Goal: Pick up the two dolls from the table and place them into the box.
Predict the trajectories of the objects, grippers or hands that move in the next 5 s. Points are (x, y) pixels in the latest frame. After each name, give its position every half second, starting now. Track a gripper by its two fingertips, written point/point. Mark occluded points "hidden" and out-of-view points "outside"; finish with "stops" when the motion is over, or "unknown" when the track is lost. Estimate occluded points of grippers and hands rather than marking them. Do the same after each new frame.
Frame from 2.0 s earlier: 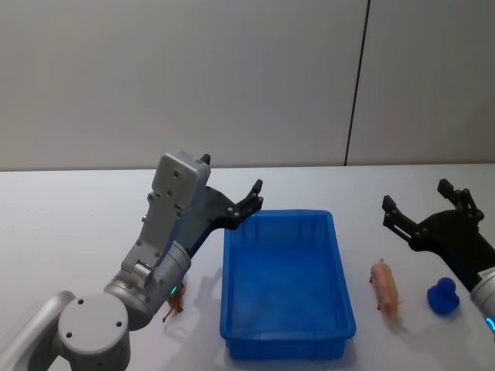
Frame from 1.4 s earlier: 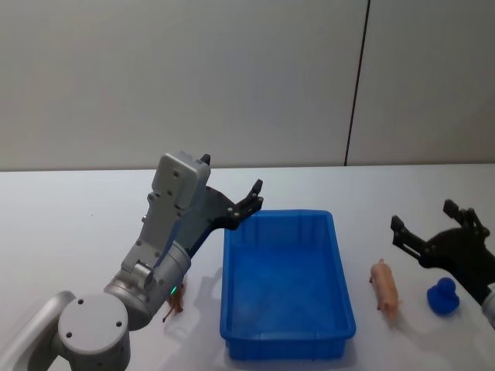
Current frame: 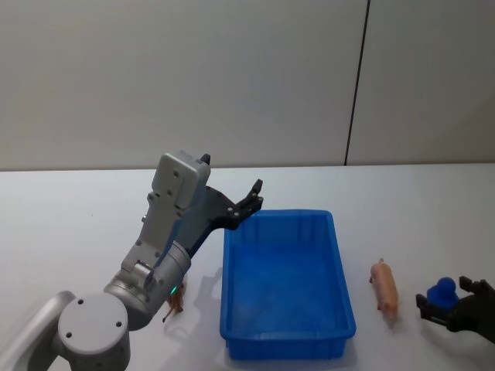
blue rubber duck: (443, 297) (440, 294) (437, 288) (420, 261) (377, 227) (317, 230) (291, 247) (289, 268) (287, 281) stops
robot's right gripper: (418, 299)/(459, 281) (421, 303)/(453, 291) (430, 298)/(447, 292) (419, 266)/(433, 260) (376, 229)/(386, 223) (305, 233)/(315, 225) (274, 247)/(301, 225) (303, 244)/(339, 219) (345, 261)/(383, 241) (361, 285)/(400, 266) (367, 300)/(405, 284)

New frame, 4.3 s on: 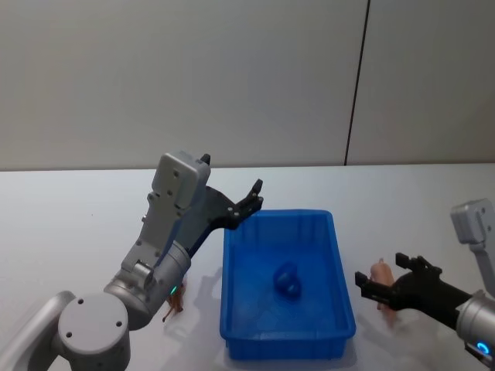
blue rubber duck: (287, 281) (287, 281) (287, 281) (287, 280) (287, 275) (286, 269) (287, 265) stops
pink toy pig: (384, 290) (384, 290) (384, 289) (376, 287) (352, 291) (327, 295) (308, 300) (308, 309) stops
robot's left gripper: (208, 154)/(258, 179) (208, 154)/(258, 179) (208, 154)/(258, 179) (208, 154)/(258, 179) (208, 154)/(258, 179) (208, 154)/(258, 179) (208, 154)/(258, 179) (208, 154)/(258, 179) (208, 154)/(258, 179) (199, 160)/(249, 185) (168, 201)/(219, 220)
robot's right gripper: (357, 276)/(395, 257) (365, 296)/(404, 278) (368, 301)/(399, 289) (374, 295)/(389, 289) (368, 266)/(383, 258) (331, 236)/(346, 226) (291, 239)/(317, 220) (311, 235)/(347, 210) (352, 248)/(389, 223) (366, 256)/(402, 231) (370, 259)/(407, 234)

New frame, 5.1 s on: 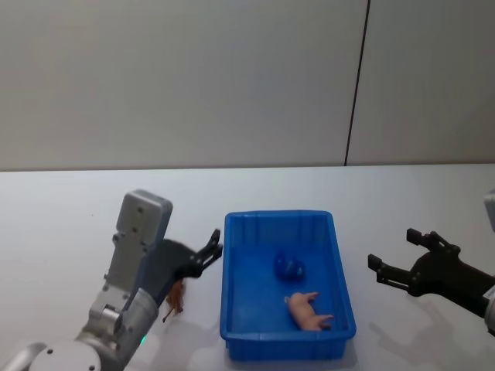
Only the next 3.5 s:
brown toy lion: (174, 276) (174, 276) (174, 276) (174, 276) (176, 267) (185, 234) (230, 202) (281, 234)
robot's left gripper: (164, 211)/(215, 229) (155, 253)/(203, 268) (150, 272)/(196, 287) (153, 273)/(188, 285) (166, 270)/(181, 276) (175, 238)/(189, 245) (220, 203)/(235, 211) (249, 191)/(283, 212)

